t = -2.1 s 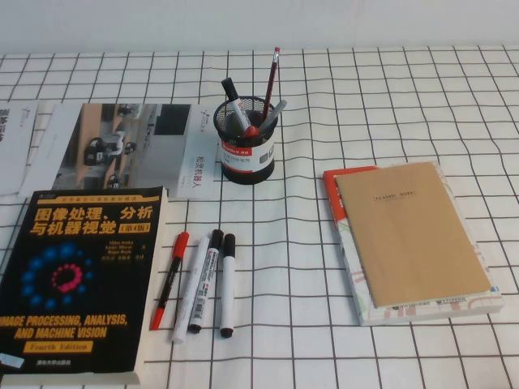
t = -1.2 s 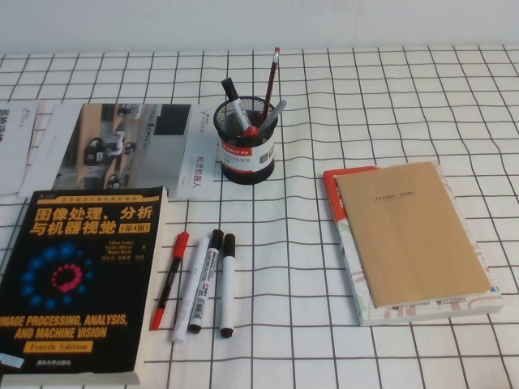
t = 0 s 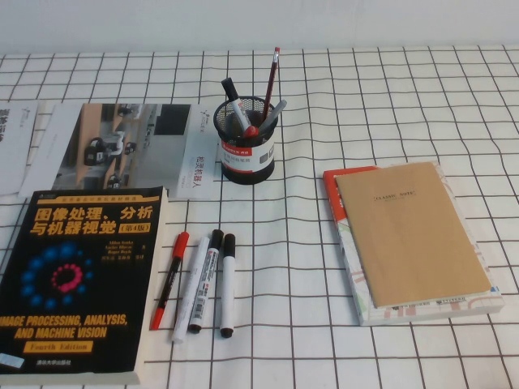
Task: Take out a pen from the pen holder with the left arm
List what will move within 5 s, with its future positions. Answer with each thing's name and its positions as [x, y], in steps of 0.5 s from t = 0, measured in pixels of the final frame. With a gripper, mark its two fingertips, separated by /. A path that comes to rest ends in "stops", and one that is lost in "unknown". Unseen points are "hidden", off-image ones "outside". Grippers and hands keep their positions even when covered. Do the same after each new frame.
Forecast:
red retractable pen: [250, 148] [250, 148] [250, 148] [250, 148] [250, 148] [249, 148] [248, 148] [248, 147] [247, 136] [242, 145] [229, 201]
white marker with black cap: [243, 121] [243, 121] [243, 121] [243, 121] [243, 121] [243, 121] [243, 121] [249, 119] [260, 118] [261, 118] [256, 119]
black robot gripper: outside outside outside [151, 115]/[186, 135] [204, 121]/[238, 140] [235, 122]/[266, 141] [234, 118]/[261, 134] [237, 122]/[257, 133] [240, 113]/[250, 121] [233, 113]/[243, 124] [220, 162]/[234, 171]

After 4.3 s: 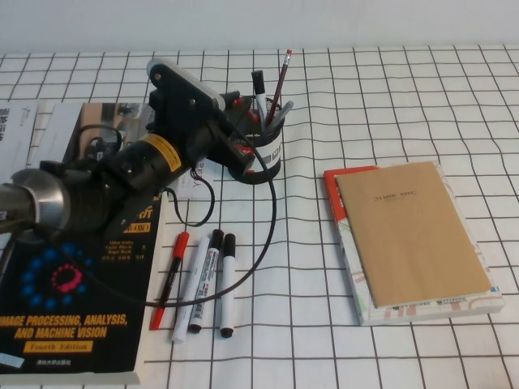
red retractable pen: [247, 122] [234, 179] [221, 235] [208, 292] [235, 277] [232, 274] [240, 269] [255, 271] stops
white marker with black cap: [228, 285] [228, 285] [228, 285] [228, 285] [228, 285] [221, 283] [218, 278] stops
white marker with black cap: [263, 118] [258, 119] [252, 120] [247, 122] stops
black robot gripper: [238, 93]/[247, 105] [225, 143]/[238, 152] [213, 192]/[228, 199] [200, 241]/[218, 246] [232, 230]/[244, 228] [236, 228]/[248, 225] [230, 227]/[247, 224] [221, 213]/[240, 214] [174, 132]/[197, 125] [98, 226]/[116, 231] [67, 311]/[82, 320]

